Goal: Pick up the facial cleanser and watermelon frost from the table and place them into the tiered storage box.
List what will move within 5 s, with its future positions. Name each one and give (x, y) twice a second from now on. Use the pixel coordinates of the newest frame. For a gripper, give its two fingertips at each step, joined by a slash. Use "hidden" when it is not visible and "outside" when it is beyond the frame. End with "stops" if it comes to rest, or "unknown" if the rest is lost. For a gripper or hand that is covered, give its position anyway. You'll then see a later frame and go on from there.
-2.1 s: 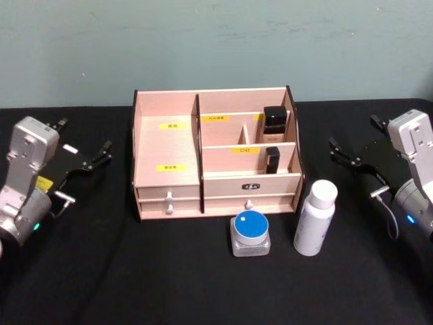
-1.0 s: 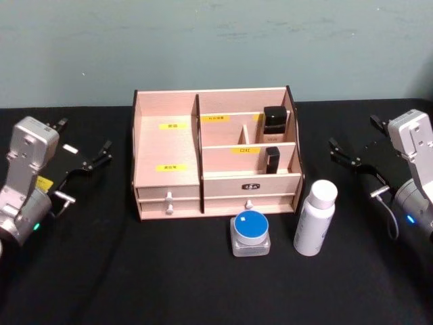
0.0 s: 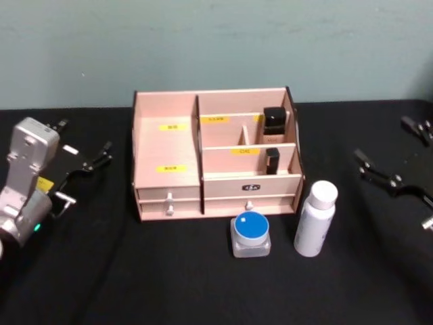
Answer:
white bottle: (315, 218) (315, 218) (315, 218) (315, 218) (315, 218) (315, 218) (315, 218) (315, 218) (314, 217) (304, 206) (274, 160)
robot's right gripper: (360, 152)/(405, 121) (339, 188)/(380, 152) (331, 207)/(369, 174) (320, 229)/(354, 199) (316, 234)/(350, 206) (299, 226)/(331, 199) (289, 219)/(321, 192) (291, 218)/(319, 193) (296, 213)/(314, 197) (287, 206)/(305, 189) (249, 155)/(269, 135)

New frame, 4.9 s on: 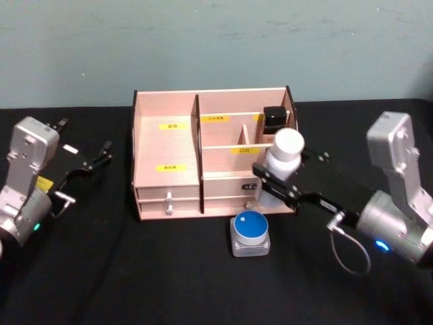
white bottle: (280, 168) (250, 129) (235, 109) (230, 105) (230, 114) (231, 127) stops
robot's right gripper: (259, 168)/(278, 147) (223, 118)/(243, 99) (211, 101)/(231, 85) (210, 99)/(230, 84) (211, 109)/(229, 94) (213, 128)/(231, 113) (211, 131)/(232, 114) (209, 119)/(241, 92) (223, 124)/(258, 94) (246, 188)/(282, 159) (251, 230)/(286, 203)

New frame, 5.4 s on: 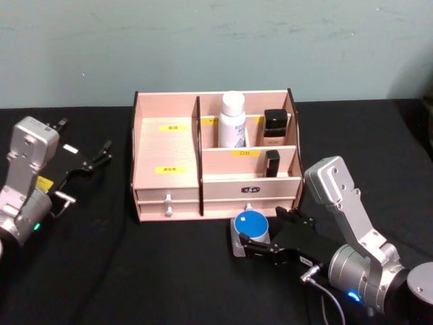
clear jar with blue lid: (250, 234) (250, 234) (250, 234) (250, 234) (249, 235) (248, 236) (247, 237) (223, 208) (194, 176) (174, 149) (171, 140)
robot's right gripper: (245, 238)/(279, 212) (242, 240)/(276, 214) (236, 239)/(269, 214) (230, 239)/(263, 214) (232, 238)/(262, 215) (234, 236)/(259, 217) (233, 237)/(257, 217) (216, 218)/(240, 195) (174, 170)/(199, 145) (157, 151)/(182, 129) (157, 137)/(181, 118)

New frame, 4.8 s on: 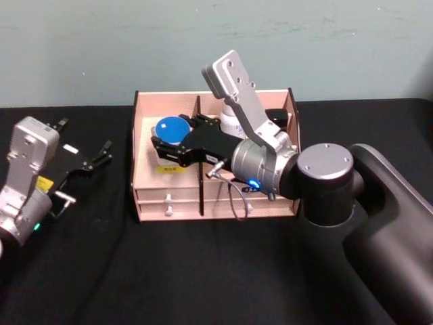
robot's right gripper: (157, 141)/(182, 121) (153, 135)/(177, 116) (153, 137)/(177, 118) (155, 139)/(179, 120) (151, 141)/(184, 115) (160, 141)/(194, 110) (204, 168)/(241, 136) (286, 124)/(330, 104) (325, 126)/(370, 114) (322, 138)/(364, 127) (322, 137)/(365, 126)

